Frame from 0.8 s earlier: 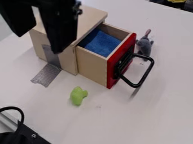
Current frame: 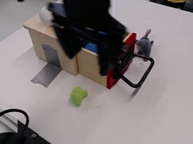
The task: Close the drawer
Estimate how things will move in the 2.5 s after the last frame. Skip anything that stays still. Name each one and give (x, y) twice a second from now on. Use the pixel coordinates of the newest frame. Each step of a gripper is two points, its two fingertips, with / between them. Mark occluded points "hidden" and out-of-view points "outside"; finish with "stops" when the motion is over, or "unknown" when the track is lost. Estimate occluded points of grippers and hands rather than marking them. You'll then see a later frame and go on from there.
wooden drawer with red front: (106, 55) (106, 55) (106, 55) (106, 55) (104, 54) (78, 42)
black robot gripper: (71, 58)/(104, 75) (118, 71)/(146, 86) (130, 67)/(155, 79) (134, 74)/(151, 82) (140, 79)/(147, 83) (111, 66)/(117, 69)

